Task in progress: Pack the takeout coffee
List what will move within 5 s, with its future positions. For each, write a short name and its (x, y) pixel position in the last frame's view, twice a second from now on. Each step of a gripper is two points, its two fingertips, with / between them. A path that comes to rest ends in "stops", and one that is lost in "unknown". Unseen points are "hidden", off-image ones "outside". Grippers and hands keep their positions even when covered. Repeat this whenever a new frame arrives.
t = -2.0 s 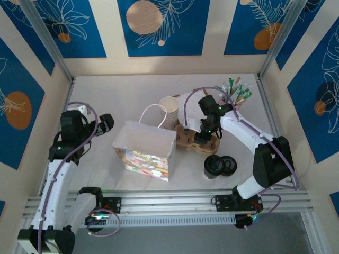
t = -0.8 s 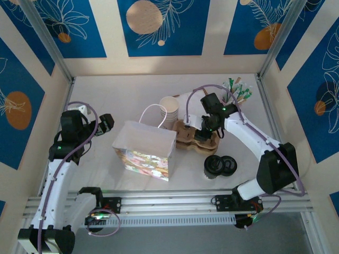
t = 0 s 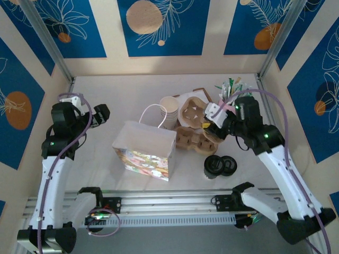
brown pulp cup carrier: (203, 120) (188, 116) (148, 125) (136, 128) (140, 131) (144, 136) (145, 138) (146, 138) (146, 138) (148, 139) (150, 142)
robot's left gripper: (87, 114)/(105, 108) (103, 117)/(118, 113) (103, 124)/(118, 120) (102, 128)/(116, 125) (105, 128)/(118, 126) (107, 129)/(119, 128) (112, 132)/(122, 131) stops
robot's right gripper: (204, 124)/(208, 117) (189, 121)/(191, 113) (143, 134)/(145, 127) (137, 131)/(139, 126) (144, 135)/(146, 130) (148, 139)/(150, 134) (150, 140)/(152, 135) (151, 140)/(153, 136) (151, 140)/(152, 135) (151, 142)/(153, 137) (153, 143)/(155, 139)

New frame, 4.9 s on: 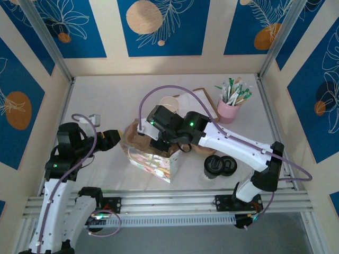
brown pulp cup carrier: (150, 141) (152, 147) (153, 150) (153, 152) (152, 153) (152, 153) stops
robot's right gripper: (153, 143)/(155, 139) (153, 146)/(155, 142) (155, 149)/(157, 145) (154, 150)/(156, 146) (152, 153)/(156, 142) (151, 153)/(156, 141) (150, 150)/(155, 140) (150, 149)/(155, 140) (150, 148)/(155, 138) (149, 146)/(154, 136) (148, 138)/(154, 125)

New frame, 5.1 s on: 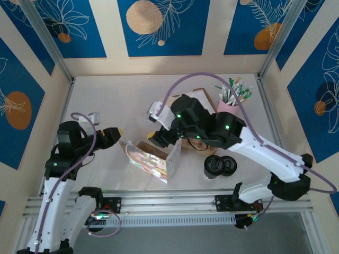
robot's left gripper: (114, 132)/(121, 130) (112, 128)/(120, 126) (108, 127)/(117, 124) (108, 128)/(116, 125) (107, 131)/(116, 128) (106, 131)/(116, 129) (105, 128)/(116, 127) stops
robot's right gripper: (150, 135)/(158, 119) (187, 113)/(211, 105) (224, 121)/(243, 131) (211, 152)/(227, 163) (202, 156)/(220, 160) (198, 157)/(205, 143) (215, 174)/(214, 152) (216, 173)/(212, 152) (218, 172)/(214, 151) (218, 173)/(213, 154) (218, 173)/(214, 157)

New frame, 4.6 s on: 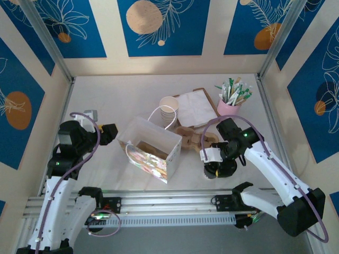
brown pulp cup carrier: (150, 155) (150, 155) (150, 155) (150, 155) (150, 155) (150, 155) (150, 155) (151, 155) (152, 155) (153, 156) (157, 157)
black lidded coffee cup: (213, 167) (213, 167) (213, 167) (213, 167) (211, 166) (208, 163) (205, 159) (200, 154) (184, 144) (169, 135) (161, 134)
robot's left gripper: (105, 126)/(116, 125) (105, 126)/(116, 125) (105, 126)/(116, 125) (104, 126)/(115, 125) (104, 126)/(115, 124) (100, 125)/(112, 123) (94, 124)/(106, 120) (98, 132)/(109, 127) (107, 143)/(117, 137) (115, 148)/(125, 142) (122, 151)/(131, 146)
robot's right gripper: (218, 173)/(214, 155) (217, 172)/(214, 157) (217, 173)/(214, 158) (217, 173)/(214, 157) (216, 173)/(213, 157) (215, 172)/(212, 158) (210, 162)/(209, 147) (211, 162)/(210, 145) (210, 152)/(213, 133) (183, 141)/(186, 122) (170, 141)/(172, 124)

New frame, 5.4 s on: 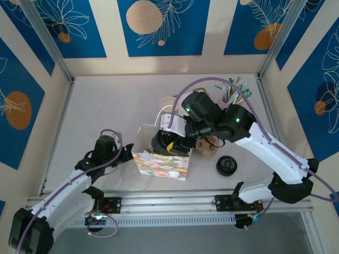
floral paper bag: (164, 151) (169, 152) (169, 153) (171, 152) (171, 152) (171, 152) (170, 153) (169, 153) (169, 153) (165, 152) (164, 152)
black lidded coffee cup: (162, 142) (165, 146) (162, 147) (161, 143) (160, 147) (158, 149) (159, 150) (161, 151) (158, 152) (153, 151) (152, 153)
robot's left gripper: (129, 153)/(138, 149) (135, 154)/(144, 151) (136, 153)/(145, 151) (136, 153)/(146, 151) (136, 154)/(145, 152) (132, 155)/(142, 152) (130, 157)/(140, 154) stops
robot's right gripper: (169, 147)/(171, 130) (170, 152)/(170, 136) (168, 152)/(168, 137) (166, 147)/(166, 132) (165, 153)/(164, 139) (162, 155)/(161, 142) (163, 157)/(163, 143) (166, 159)/(166, 145) (161, 159)/(161, 145) (155, 159)/(155, 146) (154, 161)/(154, 148)

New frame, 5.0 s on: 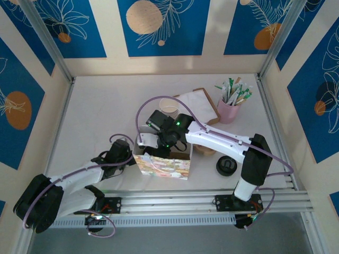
robot's right gripper: (154, 161)/(154, 148) (154, 161)/(155, 148) (152, 157)/(153, 144) (155, 160)/(156, 147) (156, 161)/(157, 148) (159, 162)/(159, 149) (158, 160)/(158, 147) (160, 161)/(160, 148) stops

